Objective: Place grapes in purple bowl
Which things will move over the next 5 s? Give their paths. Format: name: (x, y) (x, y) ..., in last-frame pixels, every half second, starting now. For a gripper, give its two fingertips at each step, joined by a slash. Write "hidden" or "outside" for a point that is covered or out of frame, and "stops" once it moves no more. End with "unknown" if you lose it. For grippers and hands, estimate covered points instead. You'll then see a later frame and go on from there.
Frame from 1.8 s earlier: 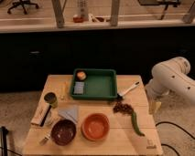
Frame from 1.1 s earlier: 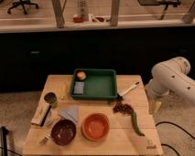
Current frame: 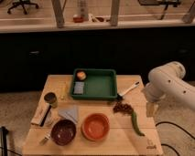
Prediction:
robot's right gripper: (147, 114)/(140, 92) (144, 116)/(137, 95) (142, 117)/(134, 97) (140, 118)/(131, 98) (138, 118)/(129, 99) (138, 118)/(129, 99) (137, 118)/(128, 100) (137, 118)/(127, 100) (136, 117)/(127, 99) (133, 117)/(125, 99) (126, 117)/(120, 100)

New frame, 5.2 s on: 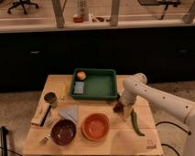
bunch of dark red grapes: (123, 108) (120, 109) (121, 108) (123, 106) (124, 105) (126, 103) (127, 101) (121, 103) (116, 104) (110, 106) (105, 107)
robot's right gripper: (124, 115)/(119, 103) (121, 111)/(119, 109) (121, 110)/(121, 109) (124, 107)/(123, 106) (124, 105)/(124, 104) (127, 104)/(126, 103) (128, 102)/(127, 101) (126, 99)/(125, 98) (122, 99)/(121, 98) (116, 99)/(115, 98) (111, 100)/(110, 99)

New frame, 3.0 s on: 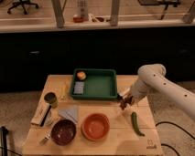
bunch of dark red grapes: (127, 101) (121, 103) (116, 104) (110, 106) (105, 107) (99, 109) (93, 110) (88, 112) (82, 113) (77, 114) (71, 116)
robot's right gripper: (128, 102)/(127, 101) (126, 99)/(125, 98) (122, 99)/(121, 98) (116, 99)/(115, 98) (111, 100)/(110, 99) (105, 101)/(104, 100) (97, 102)/(96, 101) (90, 104)/(88, 103) (85, 105)/(84, 105) (79, 108)/(77, 108) (73, 113)/(72, 113)

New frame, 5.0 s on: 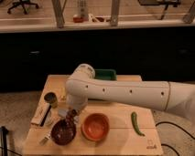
bunch of dark red grapes: (71, 116) (70, 117) (69, 119) (68, 120) (67, 122) (67, 123) (66, 125) (65, 126) (64, 128) (64, 129) (64, 131)
robot's right gripper: (73, 113)/(72, 113) (70, 118)/(68, 117) (67, 120)/(66, 120) (64, 123)/(63, 122) (63, 125)/(61, 124) (62, 125)/(61, 125) (62, 126)/(61, 126) (62, 126)/(61, 126) (66, 126)/(57, 126) (72, 124)/(49, 126) (73, 124)/(49, 125)

